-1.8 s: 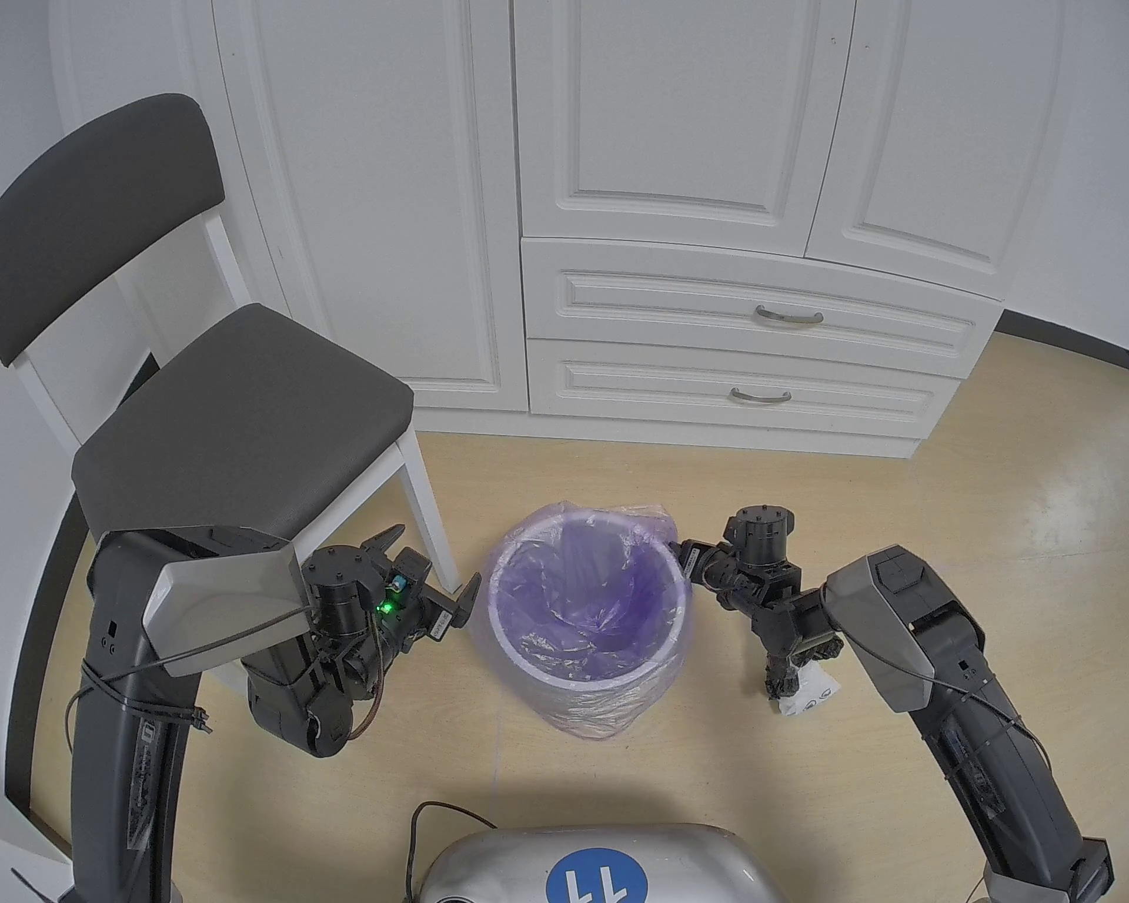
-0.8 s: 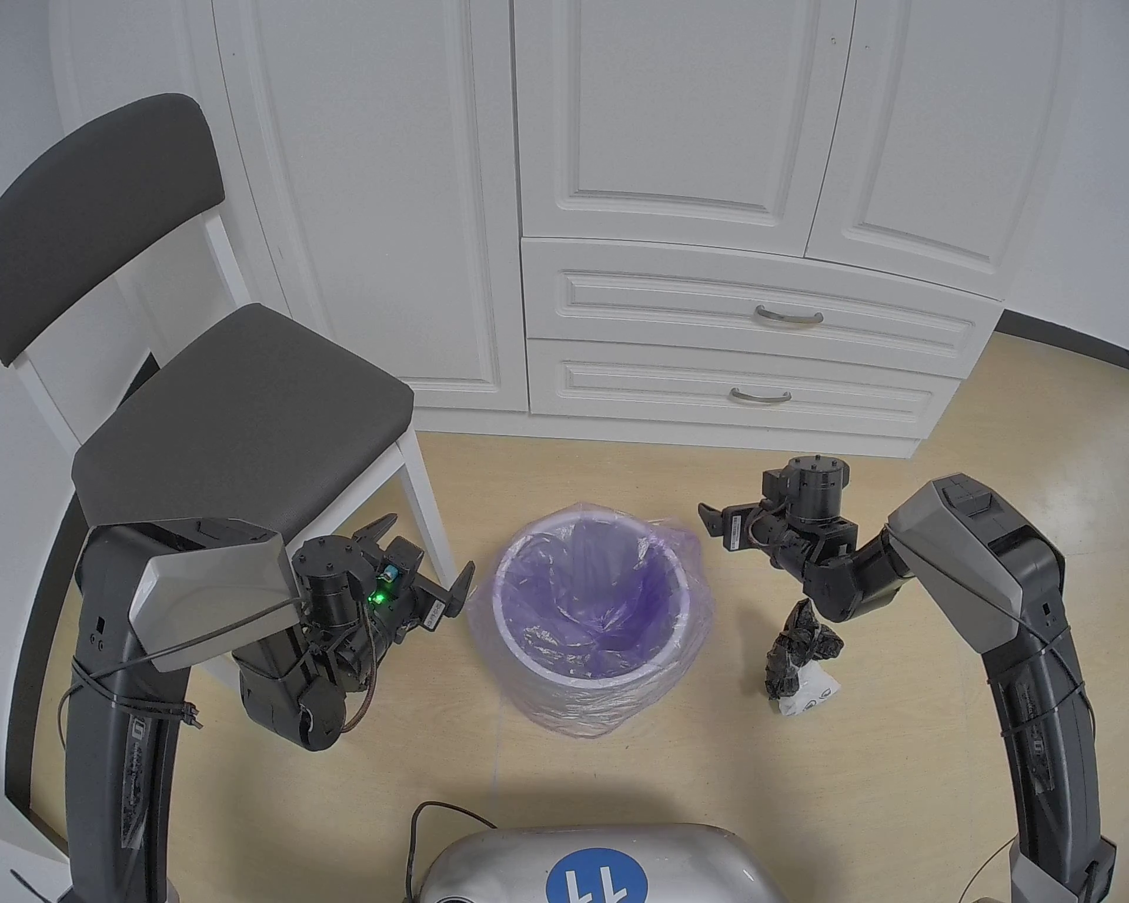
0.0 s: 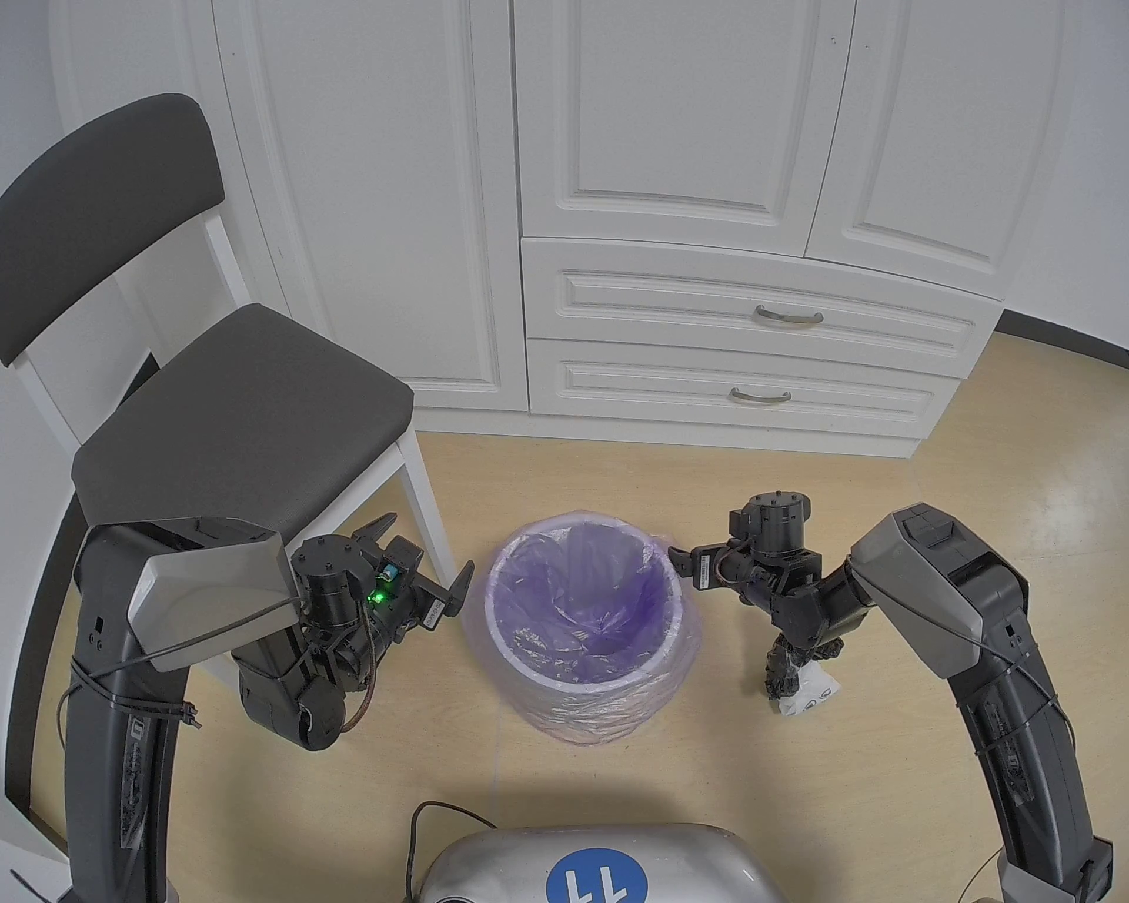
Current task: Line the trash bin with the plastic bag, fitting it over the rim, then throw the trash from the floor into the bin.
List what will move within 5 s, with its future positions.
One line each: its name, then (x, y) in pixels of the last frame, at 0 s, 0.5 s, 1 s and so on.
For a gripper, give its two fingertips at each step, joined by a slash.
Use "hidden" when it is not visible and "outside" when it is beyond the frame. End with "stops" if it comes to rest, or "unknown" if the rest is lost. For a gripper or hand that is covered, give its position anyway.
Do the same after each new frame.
robot's left gripper: (393, 517)/(466, 562) (397, 525)/(470, 570) (412, 564)/(477, 609) (417, 561)/(476, 605) (448, 546)/(496, 592) (451, 584)/(494, 629) (434, 561)/(478, 606) (397, 591)/(443, 641) (402, 596)/(456, 654) (418, 581)/(480, 645) (378, 490)/(458, 554)
robot's right gripper: (675, 549)/(738, 540) (682, 534)/(746, 527) (687, 500)/(755, 492) (690, 484)/(758, 476) (695, 479)/(764, 472) (699, 487)/(767, 478) (695, 503)/(763, 491) (644, 555)/(717, 528) (598, 614)/(673, 575) (581, 626)/(652, 581) (575, 590)/(641, 542)

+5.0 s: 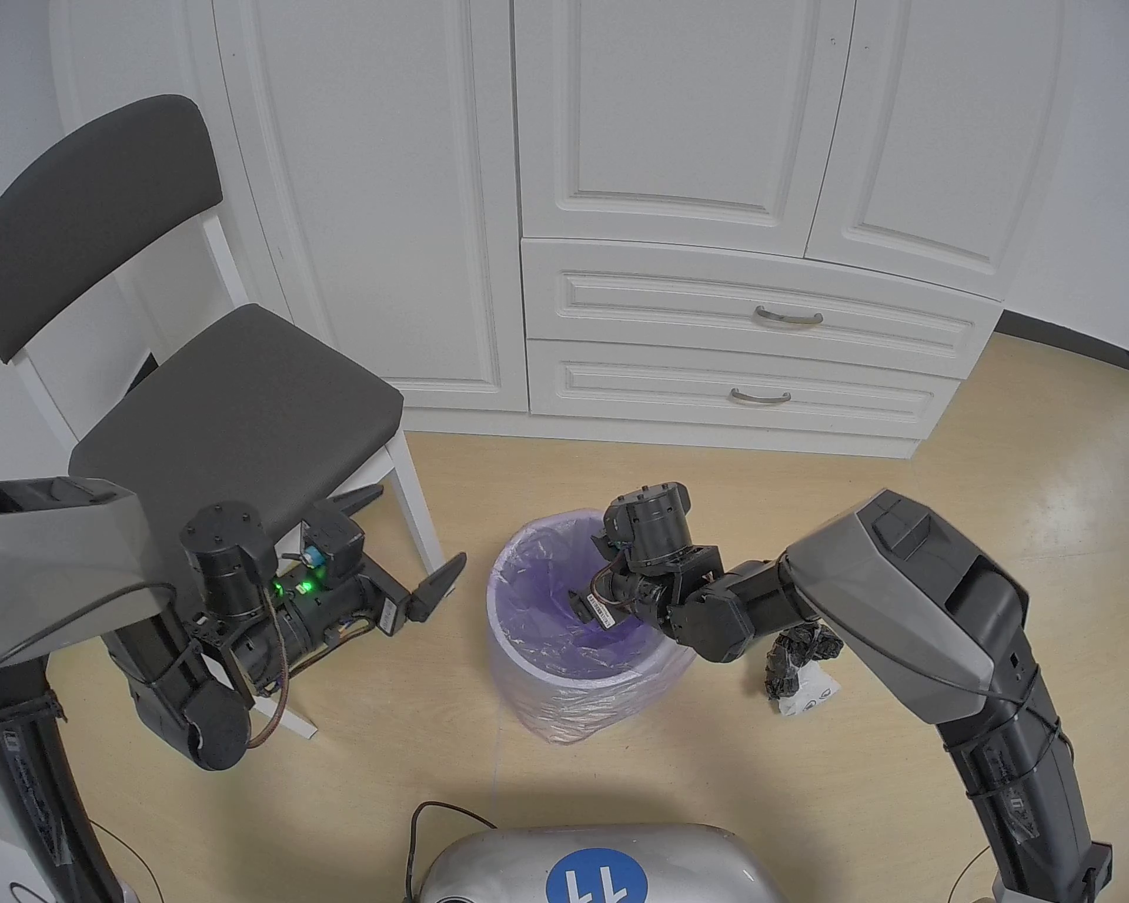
robot's left gripper: (378, 490)/(458, 554) (345, 450)/(430, 513) (342, 447)/(427, 513) (343, 447)/(429, 514) (340, 443)/(426, 512) (318, 430)/(403, 496) (302, 420)/(387, 485) (295, 414)/(381, 478) stops
robot's right gripper: (575, 590)/(641, 542) (578, 594)/(635, 541) (585, 614)/(635, 559) (581, 608)/(631, 553) (535, 632)/(583, 573) (517, 613)/(568, 552) (517, 626)/(567, 560) (513, 642)/(562, 575) (501, 655)/(548, 586) (520, 658)/(565, 593) (522, 666)/(566, 602)

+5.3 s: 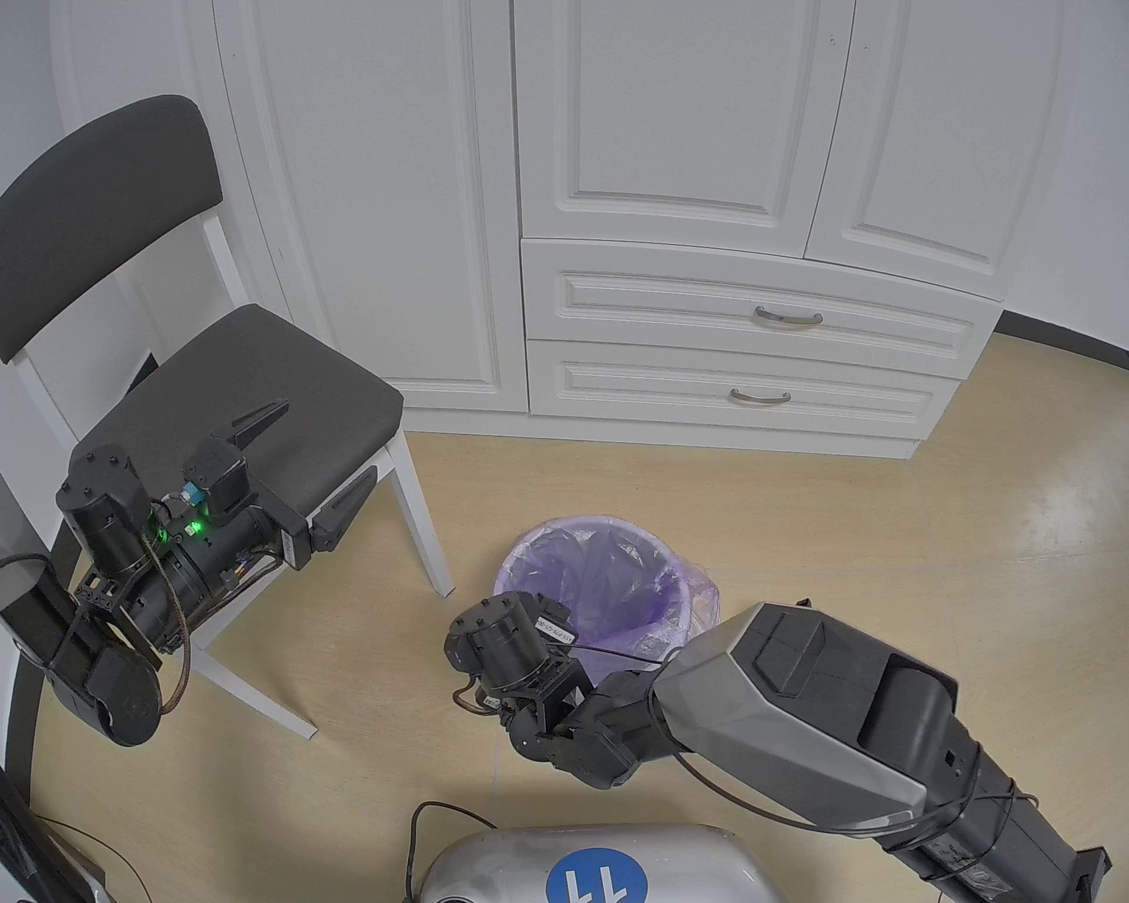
robot's left gripper: (283, 405)/(369, 468) (252, 382)/(336, 445) (232, 372)/(316, 430) (228, 372)/(311, 430) (228, 371)/(311, 429) (227, 377)/(311, 436) (229, 388)/(314, 452) (207, 455)/(292, 520) (152, 483)/(234, 532) (129, 470)/(210, 513) (118, 472)/(198, 510)
robot's right gripper: (496, 668)/(542, 597) (528, 602)/(582, 532) (587, 618)/(636, 554) (608, 670)/(651, 602) (610, 645)/(657, 577) (595, 631)/(655, 564) (634, 610)/(720, 544) (774, 531)/(872, 492) (903, 493)/(989, 472) (867, 525)/(936, 535) (826, 578)/(883, 597)

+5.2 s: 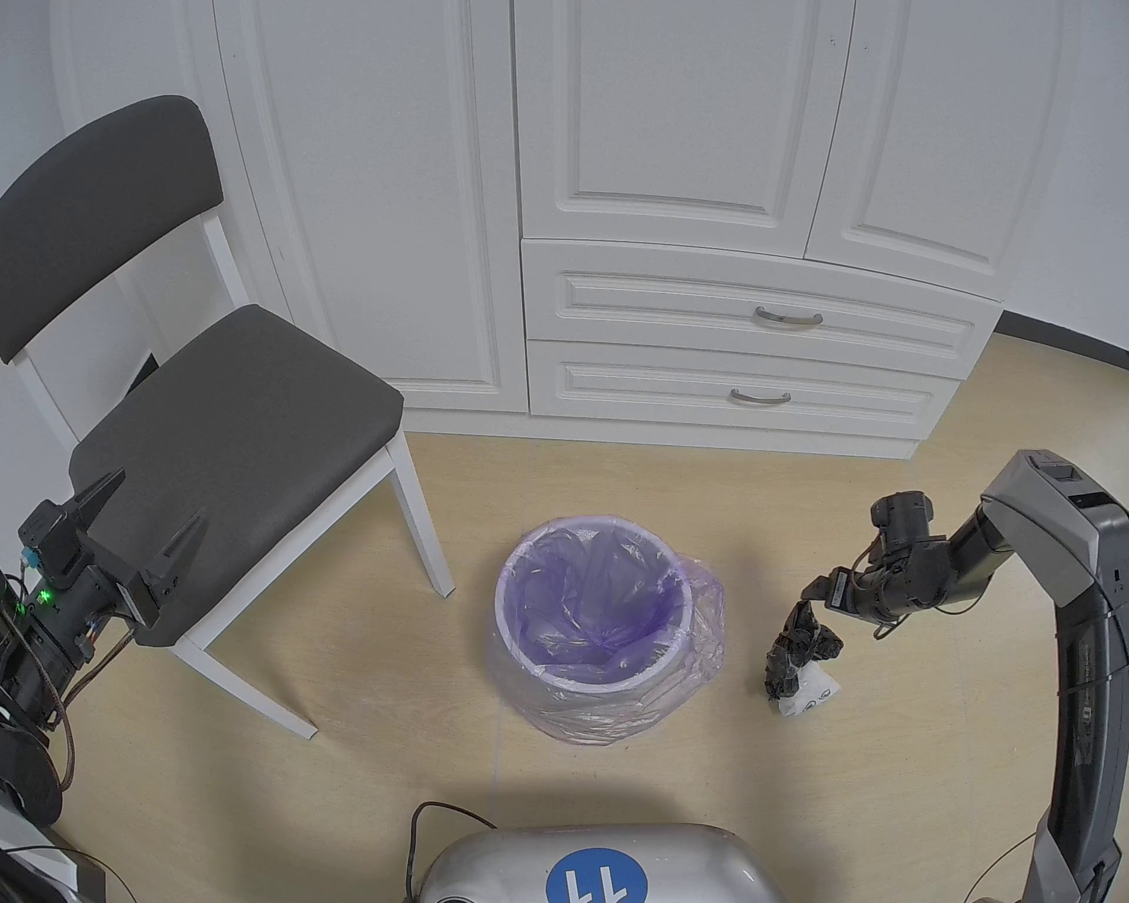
crumpled black and white trash: (803, 661) (803, 661) (803, 661) (803, 661) (797, 656) (792, 651) (790, 591) (787, 532) (776, 460) (674, 501) (630, 540)
robot's left gripper: (119, 474)/(198, 512) (130, 487)/(208, 524) (134, 493)/(212, 530) (139, 498)/(217, 537) (141, 504)/(219, 543) (137, 497)/(215, 536) (127, 481)/(206, 520) (96, 447)/(177, 486) (16, 349)/(97, 382) outside/(51, 348) outside/(35, 341)
robot's right gripper: (806, 597)/(863, 615) (778, 609)/(833, 621) (777, 629)/(834, 638) (776, 641)/(833, 644) (804, 643)/(808, 643) (814, 627)/(818, 628) (808, 589)/(811, 591) (806, 526)/(809, 527) (823, 453)/(827, 452) (713, 492)/(719, 490) (638, 566)/(643, 564)

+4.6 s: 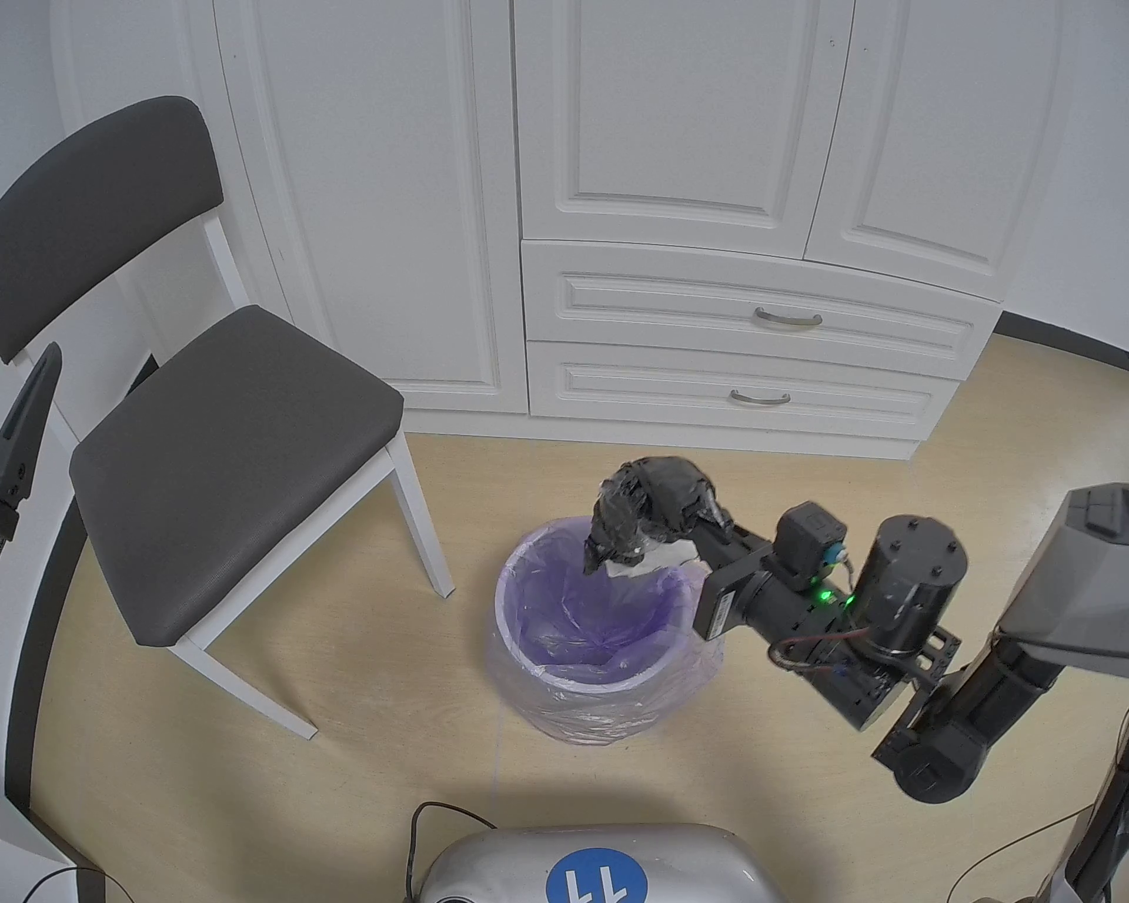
crumpled black and white trash: (649, 515) (625, 546) (601, 577) (589, 597) (585, 611) (584, 618) (584, 622) (575, 634) stops
robot's left gripper: outside/(47, 347) outside/(34, 340) outside/(32, 336) outside/(38, 338) outside/(40, 341) outside/(66, 364) outside/(70, 368) outside/(71, 369) outside/(70, 369) (1, 333)/(85, 386) (47, 391)/(139, 459)
robot's right gripper: (690, 516)/(696, 514) (628, 578)/(633, 576) (607, 586)/(611, 585) (616, 602)/(620, 602) (608, 604)/(613, 604) (604, 601)/(608, 601) (605, 608)/(610, 608) (591, 619)/(618, 621) (567, 597)/(644, 604) (633, 527)/(720, 519) (783, 467)/(869, 461)

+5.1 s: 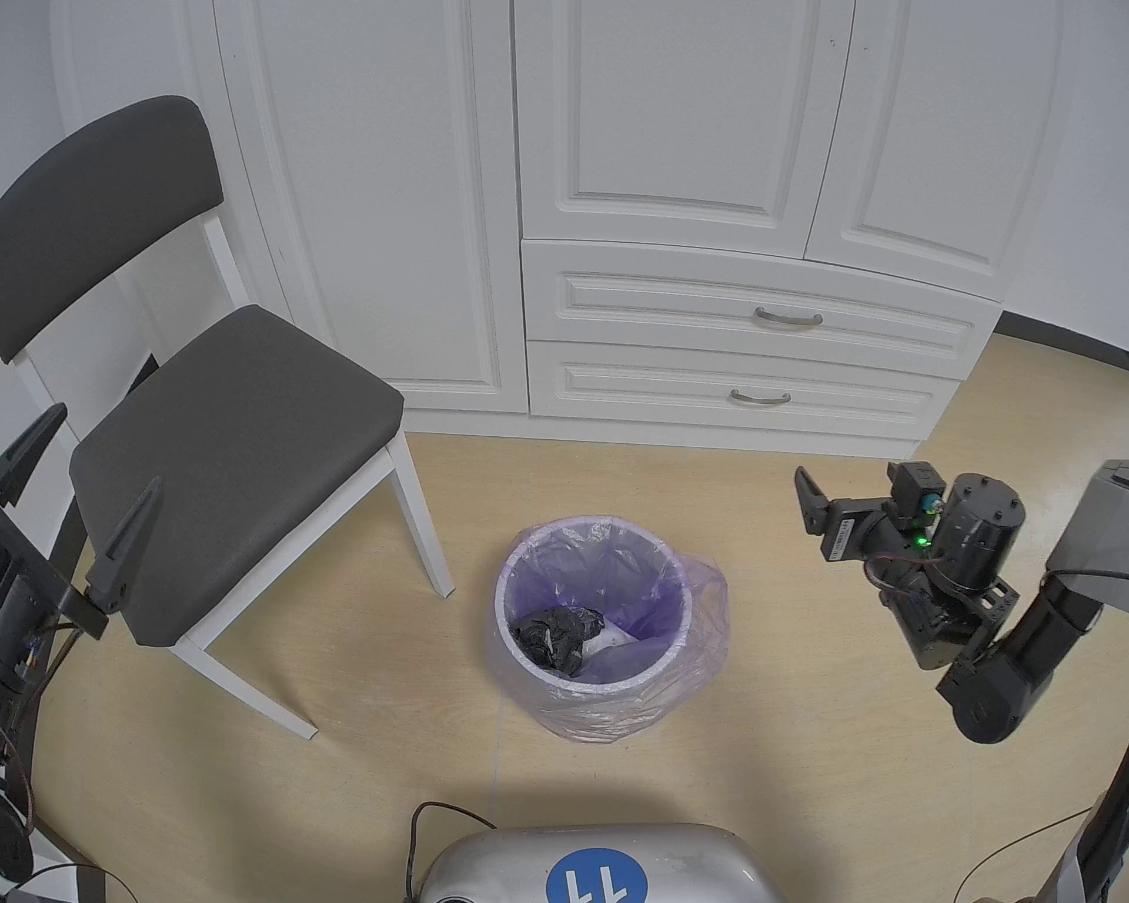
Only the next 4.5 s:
robot's left gripper: (60, 412)/(152, 480) (54, 430)/(139, 493) outside/(40, 408) outside/(22, 515) outside/(24, 713) (48, 755)/(131, 798) stops
robot's right gripper: (805, 472)/(891, 468) (956, 408)/(1033, 431) (1105, 380)/outside outside outside (1093, 726)/outside (1083, 736)/outside (1067, 752)/(1123, 720) (1043, 774)/(1103, 732) (1052, 768)/(1111, 728)

